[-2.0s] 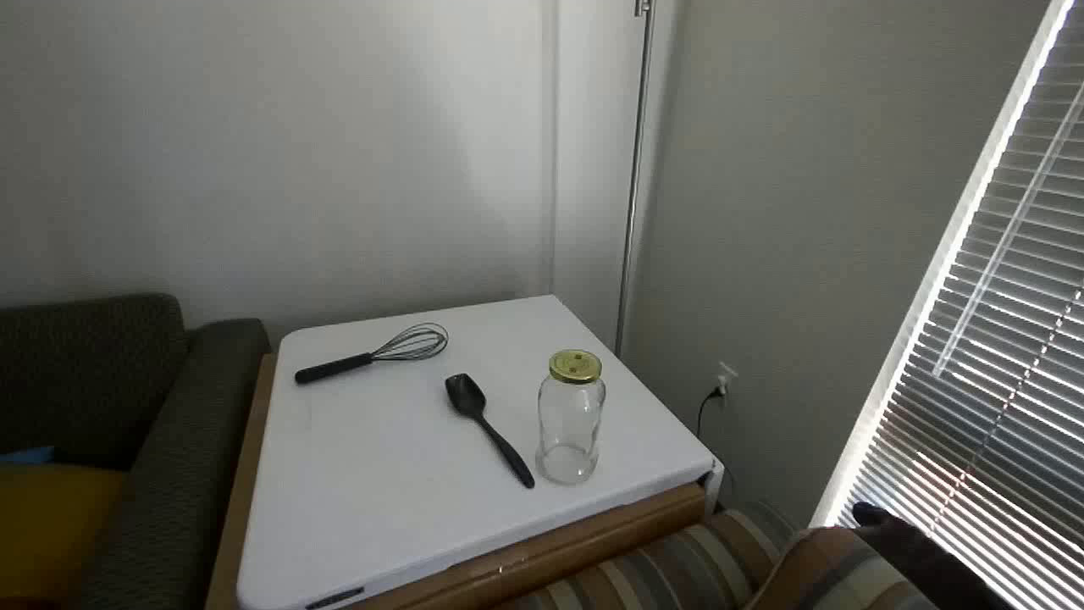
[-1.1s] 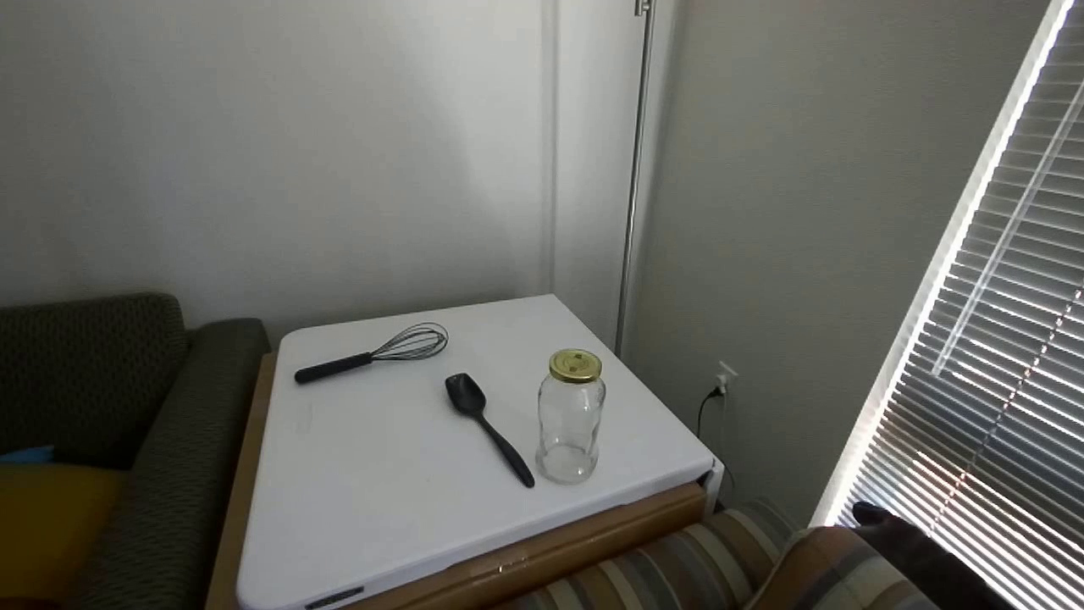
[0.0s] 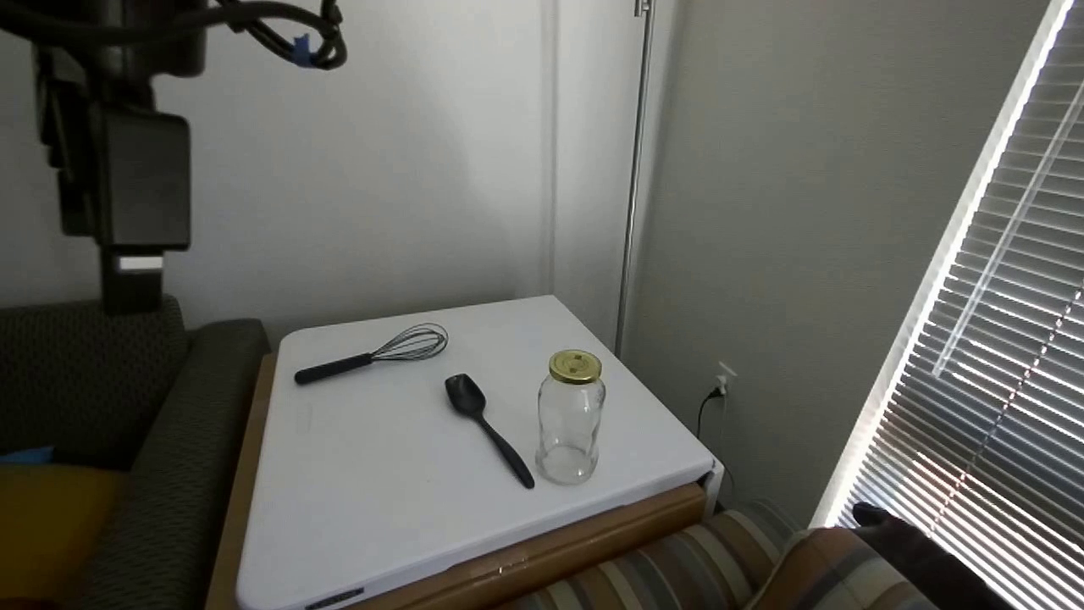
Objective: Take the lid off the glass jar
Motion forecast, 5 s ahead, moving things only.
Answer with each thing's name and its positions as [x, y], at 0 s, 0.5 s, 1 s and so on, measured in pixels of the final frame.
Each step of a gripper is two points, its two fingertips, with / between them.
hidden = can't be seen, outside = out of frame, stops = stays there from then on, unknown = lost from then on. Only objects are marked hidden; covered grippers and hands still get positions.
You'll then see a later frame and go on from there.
gripper: [139, 303]/[92, 236] [173, 307]/[125, 244] [316, 319]/[261, 265] [430, 313]/[368, 273] [446, 309]/[383, 271] [507, 346]/[443, 310] [566, 350]/[501, 319] [548, 350]/[486, 320] [576, 358]/[516, 331] [600, 354]/[540, 331] [614, 375]/[554, 351]

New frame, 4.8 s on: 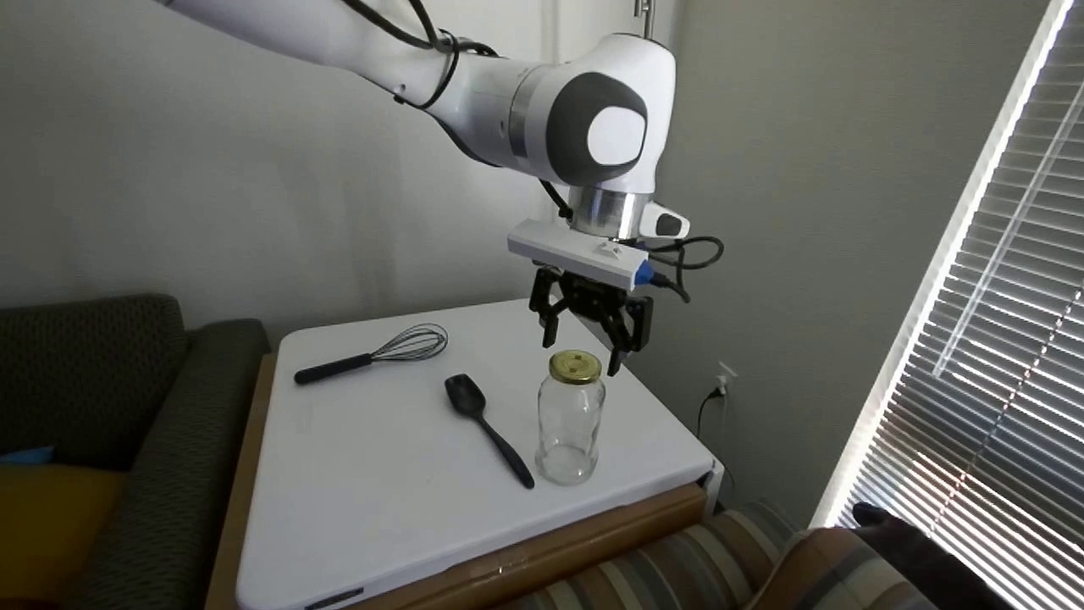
gripper: [611, 371]/[551, 347] [615, 372]/[555, 348] [600, 371]/[542, 346] [601, 376]/[543, 349] [597, 394]/[540, 366] [603, 391]/[546, 363] [604, 381]/[547, 355] [595, 380]/[552, 361] [596, 379]/[553, 360] [604, 362]/[560, 344] [590, 370]/[547, 351]

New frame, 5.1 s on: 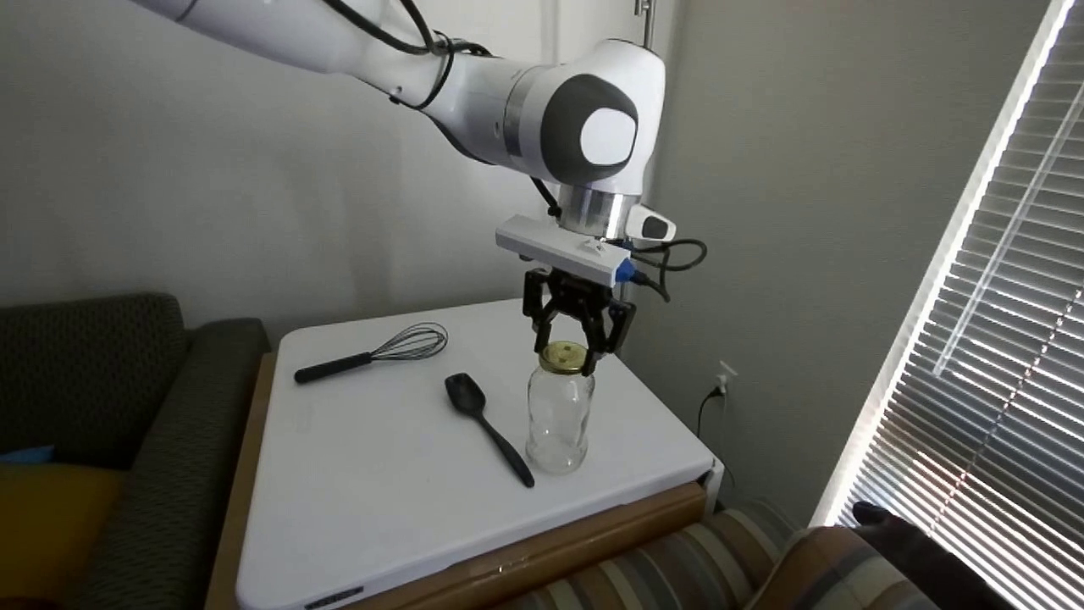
gold jar lid: [564, 358] [555, 360] [554, 360] [560, 355] [566, 352] [546, 354] [546, 357] [550, 349] [547, 324] [511, 291] [443, 308]
gripper: [586, 373]/[544, 354] [577, 373]/[534, 355] [577, 373]/[530, 360] [580, 371]/[531, 360] [589, 360]/[541, 354] [566, 360]/[519, 358] [570, 363]/[522, 362] [574, 355]/[527, 356] [574, 333]/[528, 336] [537, 294]/[492, 295] [468, 312]/[423, 311]

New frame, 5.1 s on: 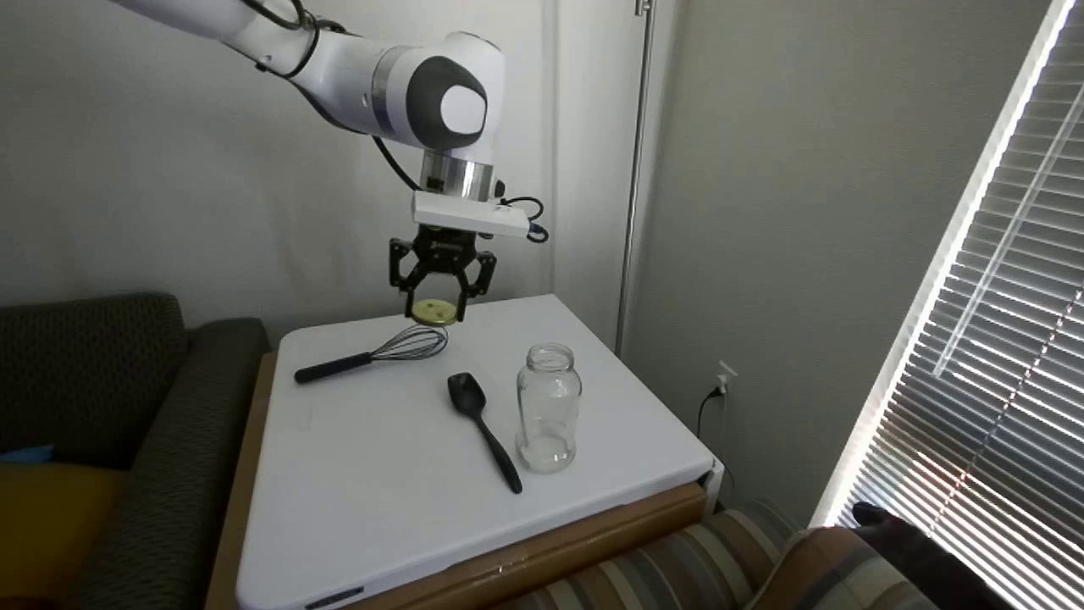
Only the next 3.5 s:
gold jar lid: [434, 312] [367, 356] [351, 385] [365, 399] [381, 409] stops
gripper: [459, 318]/[414, 316] [391, 363]/[344, 356] [374, 392]/[329, 386] [388, 400]/[345, 400] [404, 408]/[362, 415] [407, 410]/[361, 417] [422, 408]/[366, 415] [434, 367]/[374, 367]

